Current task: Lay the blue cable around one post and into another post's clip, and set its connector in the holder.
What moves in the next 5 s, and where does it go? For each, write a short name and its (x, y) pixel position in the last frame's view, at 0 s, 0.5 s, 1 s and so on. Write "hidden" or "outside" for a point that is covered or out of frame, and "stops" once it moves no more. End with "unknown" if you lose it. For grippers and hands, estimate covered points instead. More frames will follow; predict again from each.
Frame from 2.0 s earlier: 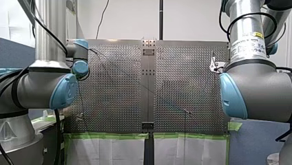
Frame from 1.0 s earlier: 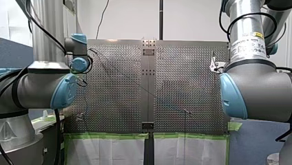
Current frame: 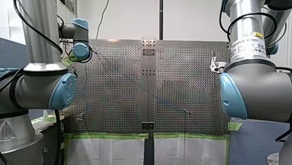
robot's left gripper: (86, 54) (86, 47) (83, 50) (83, 56) (82, 58) (82, 57) (82, 57) (86, 62) (100, 80) (109, 95) (122, 106)

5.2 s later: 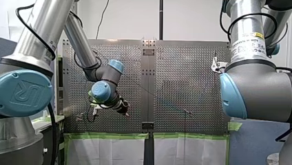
robot's left gripper: (126, 110) (131, 113) (133, 103) (135, 98) (136, 92) (135, 92) (131, 94) stops

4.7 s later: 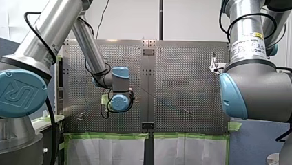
robot's right gripper: (218, 69) (218, 70) (217, 70) (218, 70) (217, 70) (216, 69) (216, 69) (215, 69) (214, 69) stops

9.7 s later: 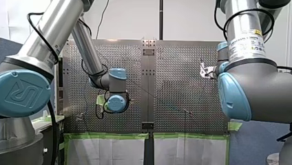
robot's left gripper: (126, 97) (126, 97) (127, 97) (128, 98) (126, 100) (125, 101) (124, 102) (123, 102) (119, 101) stops
robot's right gripper: (211, 74) (207, 73) (194, 77) (180, 85) (167, 91) (167, 95) (166, 91) (163, 94) stops

